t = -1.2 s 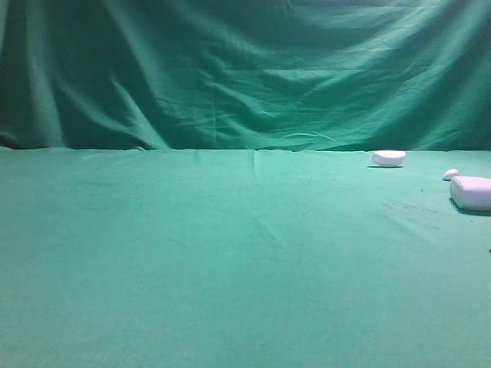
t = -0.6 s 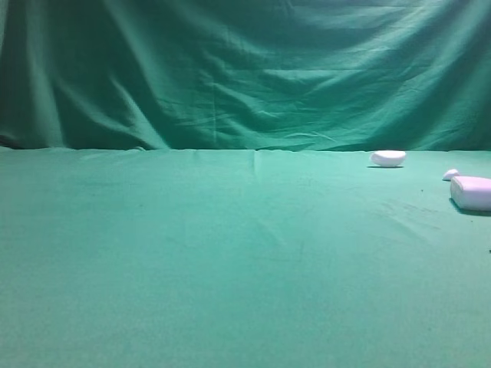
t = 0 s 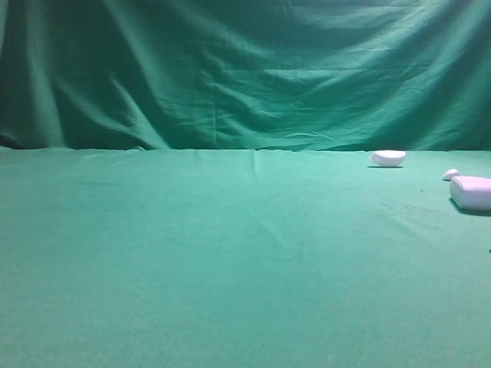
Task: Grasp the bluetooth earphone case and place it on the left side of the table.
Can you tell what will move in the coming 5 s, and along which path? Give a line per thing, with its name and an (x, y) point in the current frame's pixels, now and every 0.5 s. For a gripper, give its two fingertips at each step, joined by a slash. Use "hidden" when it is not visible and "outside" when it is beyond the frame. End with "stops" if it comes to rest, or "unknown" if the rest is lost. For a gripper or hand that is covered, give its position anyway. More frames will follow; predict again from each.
white earphone case: (473, 193) (473, 193) (473, 193) (473, 193) (473, 193) (473, 193) (473, 193) (467, 177) (338, 77) (125, 98) (26, 156)
black robot gripper: outside outside outside outside outside (434, 144)/(489, 144) (427, 183)/(489, 182) (435, 185)/(489, 183) (312, 83)/(362, 79) (97, 105)/(148, 99) (13, 164)/(48, 159)

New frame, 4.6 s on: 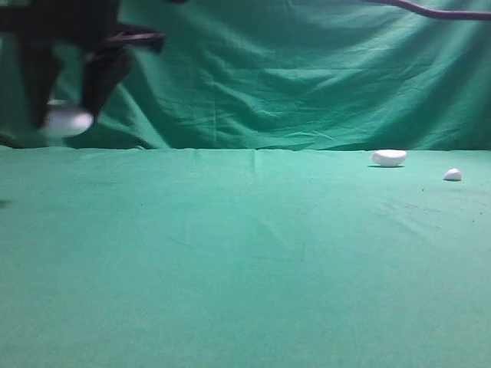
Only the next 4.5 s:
white earphone case: (67, 120) (10, 170) (2, 190) stops
black robot gripper: (38, 127)/(90, 120) (4, 179)/(32, 174) (0, 160)/(48, 157) outside outside outside outside outside outside outside

